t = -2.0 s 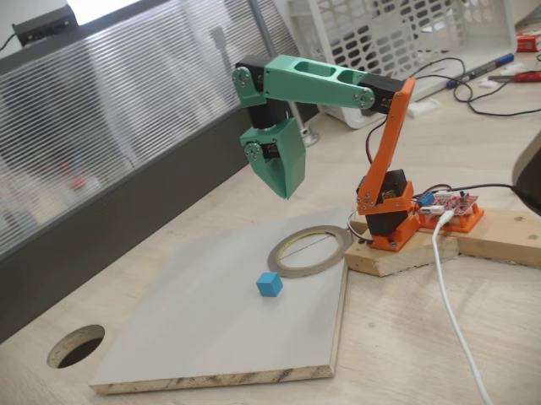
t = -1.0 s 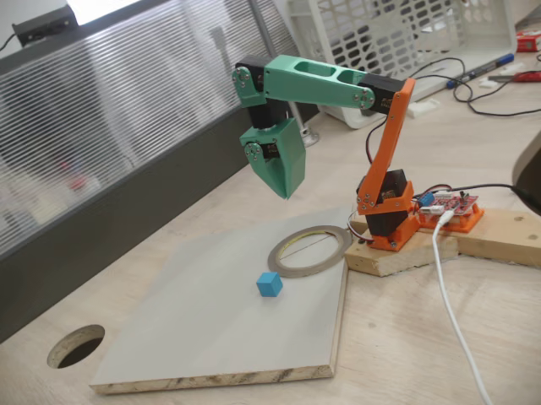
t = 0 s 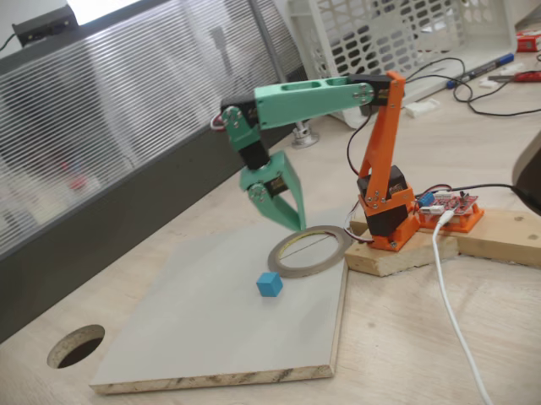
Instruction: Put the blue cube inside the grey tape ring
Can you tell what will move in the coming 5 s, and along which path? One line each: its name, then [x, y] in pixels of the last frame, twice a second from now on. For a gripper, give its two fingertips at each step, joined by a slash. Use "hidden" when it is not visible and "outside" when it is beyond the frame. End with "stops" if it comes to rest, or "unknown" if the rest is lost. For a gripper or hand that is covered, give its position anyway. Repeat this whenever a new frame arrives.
blue cube: [270, 284] [270, 284] [270, 284] [270, 284] [270, 284] [270, 284] [270, 284] [270, 284] [270, 284] [267, 285] [252, 283]
gripper: [312, 240]/[312, 239] [273, 273]/[274, 272] [274, 276]/[274, 275] [274, 275]/[274, 274] [275, 276]/[275, 272] [267, 267]/[275, 225] [260, 262]/[271, 214] [281, 267]/[287, 216] [284, 282]/[291, 230] [283, 292]/[289, 249] [274, 310]/[277, 298]

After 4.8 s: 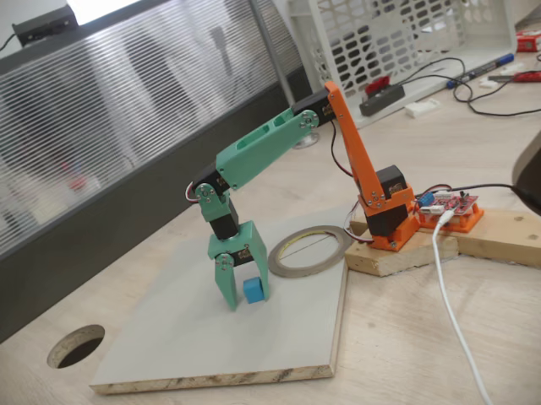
blue cube: [254, 289] [249, 273] [243, 256] [242, 230] [273, 227] [302, 238] [306, 237] [306, 234] [307, 233] [307, 233] [302, 238]
gripper: [274, 309]/[279, 285] [274, 309]/[275, 302] [248, 285]/[250, 279] [237, 248]/[241, 242] [281, 249]/[286, 243] [311, 257]/[316, 251] [308, 255]/[313, 248] [310, 248]/[316, 242] [310, 248]/[316, 242] [310, 248]/[316, 242] [310, 247]/[331, 226]

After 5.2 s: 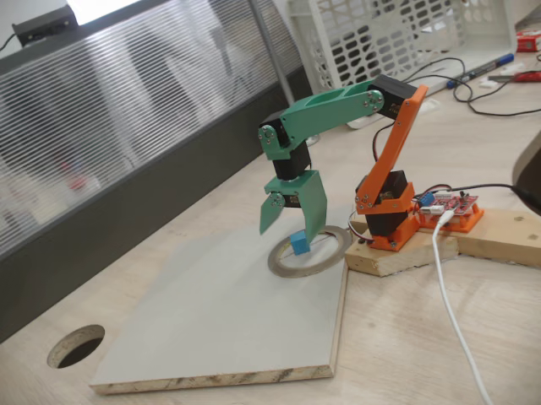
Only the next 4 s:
gripper: [309, 243]/[341, 211] [306, 238]/[346, 200] [297, 203]/[340, 166] [305, 198]/[346, 159] [312, 208]/[315, 206] stops

